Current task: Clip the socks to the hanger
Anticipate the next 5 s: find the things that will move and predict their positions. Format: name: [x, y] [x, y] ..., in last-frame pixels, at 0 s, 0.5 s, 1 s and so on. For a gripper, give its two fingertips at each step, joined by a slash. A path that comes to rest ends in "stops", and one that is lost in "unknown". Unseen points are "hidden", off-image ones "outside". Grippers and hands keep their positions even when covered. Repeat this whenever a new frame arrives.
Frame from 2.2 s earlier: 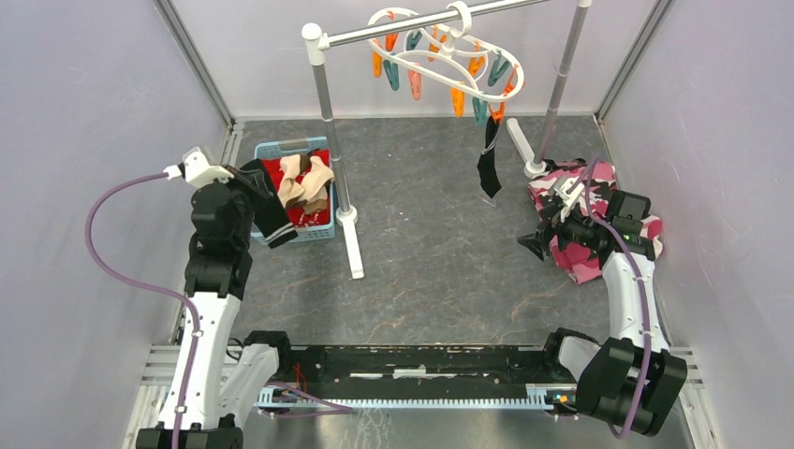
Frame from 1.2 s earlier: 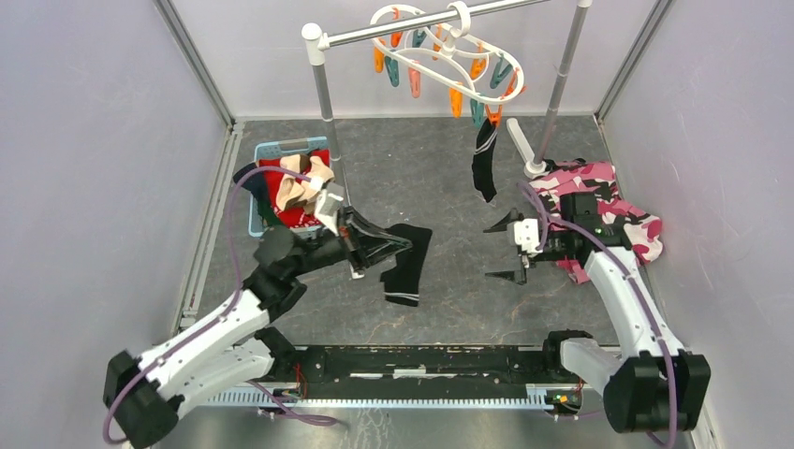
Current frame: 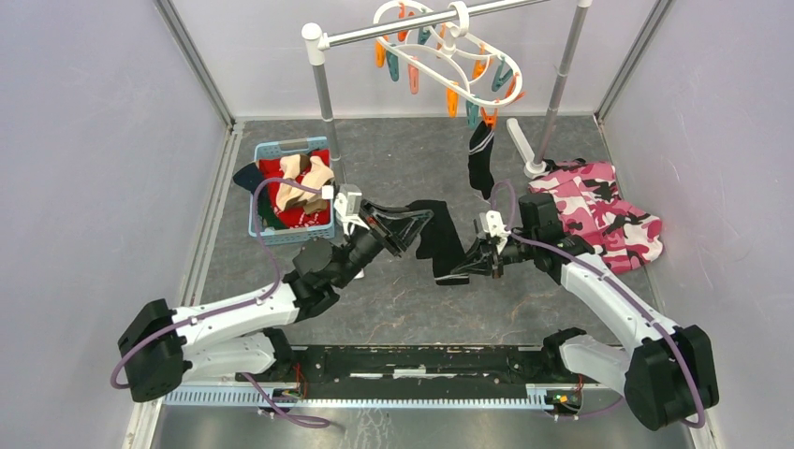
black sock with white stripes: [440, 241] [435, 259] [447, 254] [459, 249] [456, 252] [442, 256] [448, 258] [454, 259] [459, 259] [466, 262] [465, 263]
robot's left gripper: [427, 207]/[431, 209] [375, 223]/[399, 232] [410, 258]/[428, 272] [440, 254]/[452, 264] [454, 259]/[454, 259] [439, 253]/[439, 253] [450, 250]/[450, 250] [459, 242]/[459, 242] [459, 242]/[459, 241] [425, 227]/[430, 231] [425, 243]/[439, 277]
robot's right gripper: [450, 270]/[450, 270] [448, 265]/[448, 265] [454, 246]/[454, 246] [454, 246]/[454, 246] [455, 247]/[455, 245] [472, 269]/[468, 234] [476, 277]/[466, 240] [468, 268]/[463, 243] [463, 250]/[463, 250] [474, 244]/[474, 244] [475, 248]/[475, 248]

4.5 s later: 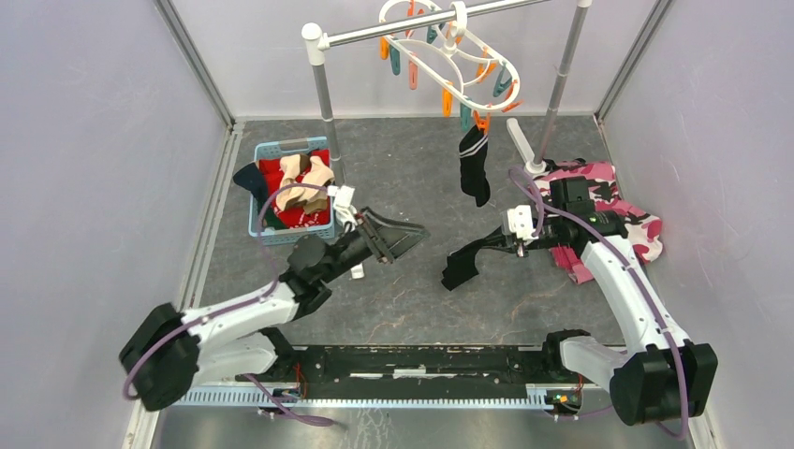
black sock with white stripes: [474, 165] [474, 165] [474, 165] [473, 165] [473, 165] [473, 165] [472, 165] [472, 166] [471, 167] [457, 172] [462, 172]
robot's left gripper: [424, 227]/[429, 231] [425, 243]/[439, 277] [442, 242]/[453, 279] [458, 253]/[463, 270] [462, 260]/[462, 260] [454, 252]/[454, 252] stops
robot's right gripper: [474, 244]/[474, 244] [475, 248]/[475, 248] [474, 250]/[474, 250] [474, 251]/[474, 251] [475, 257]/[474, 247] [508, 206]/[511, 176] [522, 143]/[532, 108] [512, 116]/[518, 86] [503, 113]/[506, 86] [494, 117]/[496, 92] [487, 124]/[488, 100]

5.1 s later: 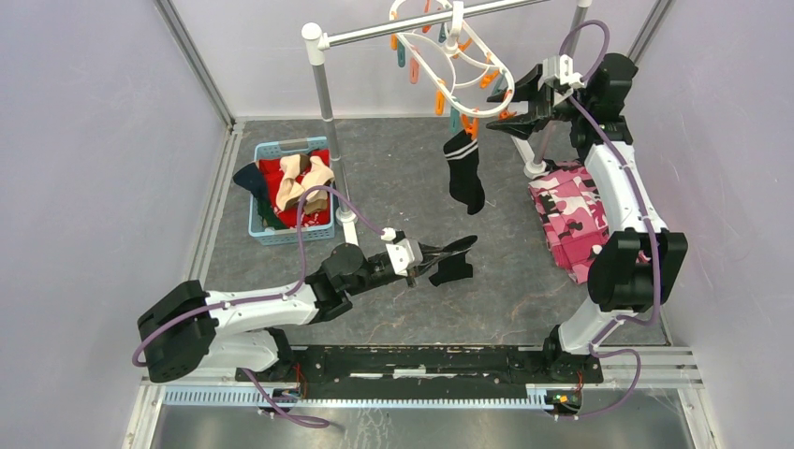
black sock with white stripes: [453, 263] [453, 263] [453, 263] [453, 263] [465, 244] [480, 207] [482, 185] [483, 179] stops
black sock with white stripes: [464, 171] [462, 171] [460, 172] [461, 173] [460, 175] [453, 173] [452, 175] stops
robot's left gripper: [452, 250]/[452, 250] [452, 250]/[452, 250] [452, 251]/[452, 251] [452, 251]/[452, 251] [466, 225]/[466, 225] [488, 180]/[488, 180] [486, 149]/[486, 149] [488, 143]/[488, 143] [488, 141]/[488, 141] [488, 140]/[488, 140] [488, 133]/[488, 133]

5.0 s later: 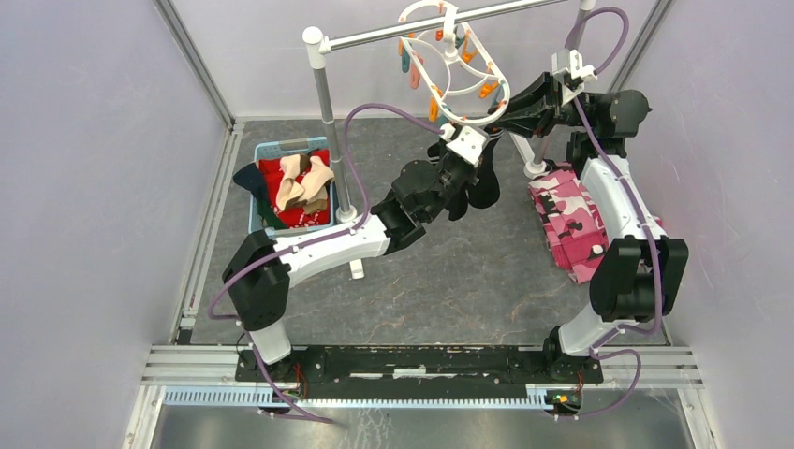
robot's right gripper: [488, 119]/[488, 111] [487, 120]/[488, 112] [486, 121]/[486, 113] [485, 122]/[485, 114] [485, 124]/[485, 116] [484, 125]/[484, 117] [485, 125]/[484, 118] [485, 125]/[484, 118] [485, 125]/[484, 118] [485, 129]/[484, 116] [489, 139]/[487, 110]

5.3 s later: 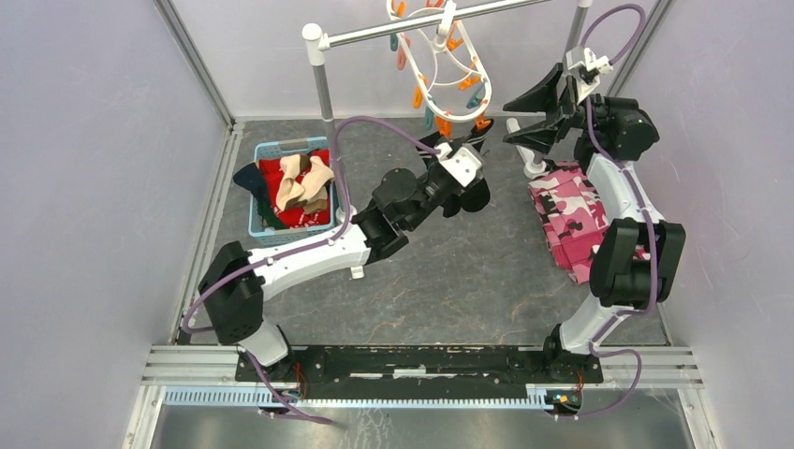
black sock with white stripes: [475, 174] [479, 172] [481, 163] [477, 159] [486, 158] [483, 157] [484, 153] [483, 149] stops
black sock with white stripes: [443, 174] [447, 174] [450, 168] [449, 167] [459, 169] [459, 167] [463, 166] [466, 164] [471, 163] stops
beige and brown sock: [311, 185] [311, 185] [311, 185] [311, 185] [311, 185] [311, 185] [311, 185] [311, 185] [311, 185] [327, 196] [346, 210]
robot's left gripper: [474, 135]/[489, 151] [447, 163]/[473, 198] [398, 223]/[421, 247] [345, 211]/[372, 219] [295, 194]/[318, 188] [295, 187]/[312, 186] [300, 183]/[320, 183] [303, 192]/[319, 192] [311, 192]/[311, 192] [296, 182]/[296, 182] [270, 160]/[270, 160]
robot's right gripper: [502, 135]/[503, 106] [521, 159]/[523, 139] [516, 204]/[519, 190] [519, 210]/[545, 189] [517, 231]/[539, 208] stops

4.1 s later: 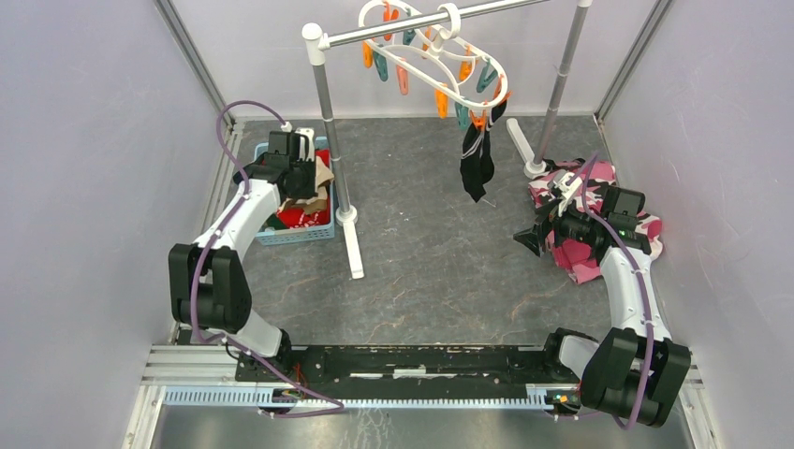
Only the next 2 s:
beige and brown sock: [311, 185] [331, 199] [350, 213] [369, 227] [389, 240]
robot's left gripper: [311, 193]/[311, 193] [290, 175]/[290, 175] [266, 160]/[266, 160] [305, 180]/[305, 180] [350, 212]/[350, 212]
robot's right gripper: [515, 235]/[535, 211] [515, 235]/[535, 211] [514, 235]/[533, 211] [505, 248]/[518, 217] [490, 271]/[492, 233]

